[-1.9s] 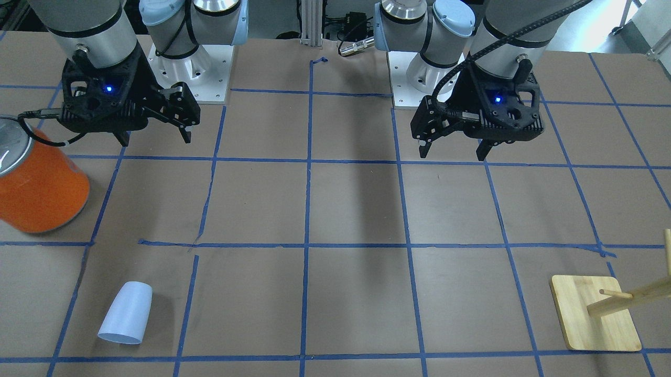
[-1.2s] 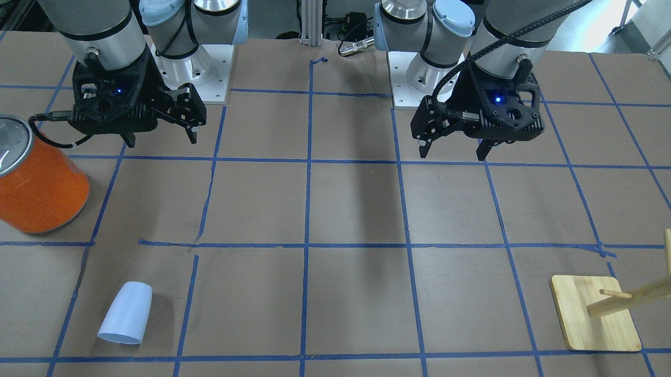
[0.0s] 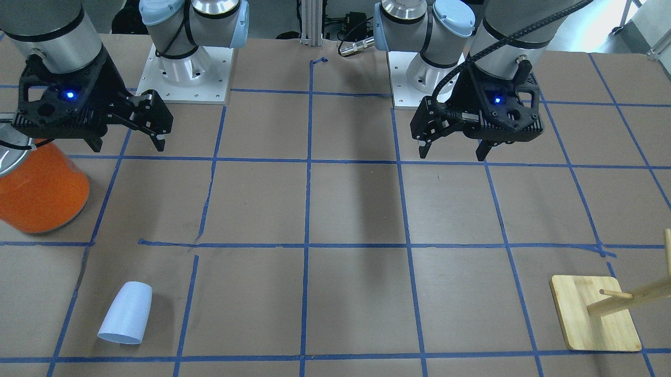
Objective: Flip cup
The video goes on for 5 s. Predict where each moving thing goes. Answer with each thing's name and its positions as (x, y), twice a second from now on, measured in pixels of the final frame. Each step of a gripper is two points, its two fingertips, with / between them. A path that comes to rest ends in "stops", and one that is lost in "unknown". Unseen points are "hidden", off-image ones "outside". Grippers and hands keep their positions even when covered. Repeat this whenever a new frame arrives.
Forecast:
light blue cup: (126, 313) (126, 313) (126, 313) (126, 313) (126, 313) (126, 313) (124, 314) (122, 316) (138, 312) (206, 297) (275, 282)
robot's right gripper: (160, 150)/(101, 150) (159, 152)/(101, 152) (134, 198)/(79, 194) (128, 274)/(77, 270) (143, 304)/(98, 300) (151, 313)/(107, 309) (153, 317)/(110, 314) (153, 318)/(116, 314) (149, 320)/(112, 320) (237, 294)/(203, 313) (282, 275)/(274, 307)

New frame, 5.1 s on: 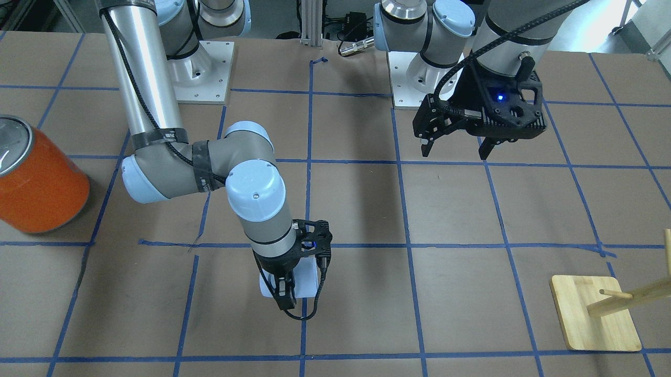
light blue cup: (289, 279) (308, 275) (327, 272) (346, 268) (349, 269) (352, 271) stops
robot's left gripper: (478, 157)/(426, 154) (478, 157)/(426, 154) (478, 157)/(426, 154) (478, 157)/(426, 154) (478, 157)/(426, 154) (480, 155)/(428, 152) (488, 156)/(437, 154) (471, 190)/(430, 183) (433, 243)/(401, 234) (401, 263)/(376, 255) (386, 268)/(365, 261)
robot's right gripper: (288, 272)/(286, 304) (329, 253)/(333, 282) (344, 251)/(348, 280) (347, 258)/(351, 286) (351, 251)/(350, 287) (329, 232)/(307, 264) (257, 218)/(211, 230) (215, 179)/(166, 182) (207, 167)/(158, 168) (187, 171)/(133, 170) (178, 165)/(125, 162)

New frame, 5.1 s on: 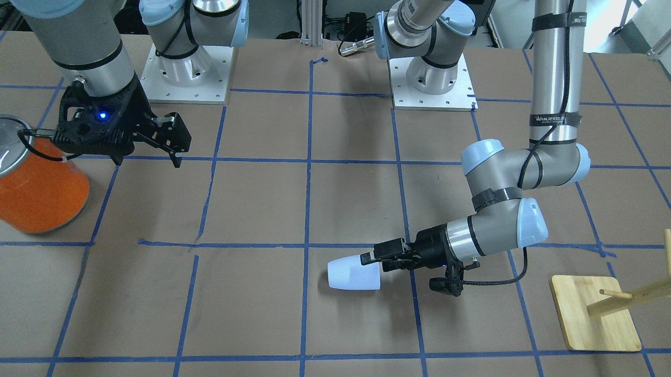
light blue cup: (354, 272) (354, 273) (354, 273) (359, 274) (385, 281) (413, 287) (444, 293) (475, 299) (481, 299) stops
robot's left gripper: (383, 268)/(362, 261) (365, 267)/(347, 261) (355, 270)/(346, 267) (350, 268)/(349, 268) (366, 274)/(365, 274) (426, 284)/(423, 285) (466, 294)/(463, 294) (469, 298)/(465, 298) (491, 286)/(457, 283) (502, 217)/(450, 213) (501, 146)/(447, 142)

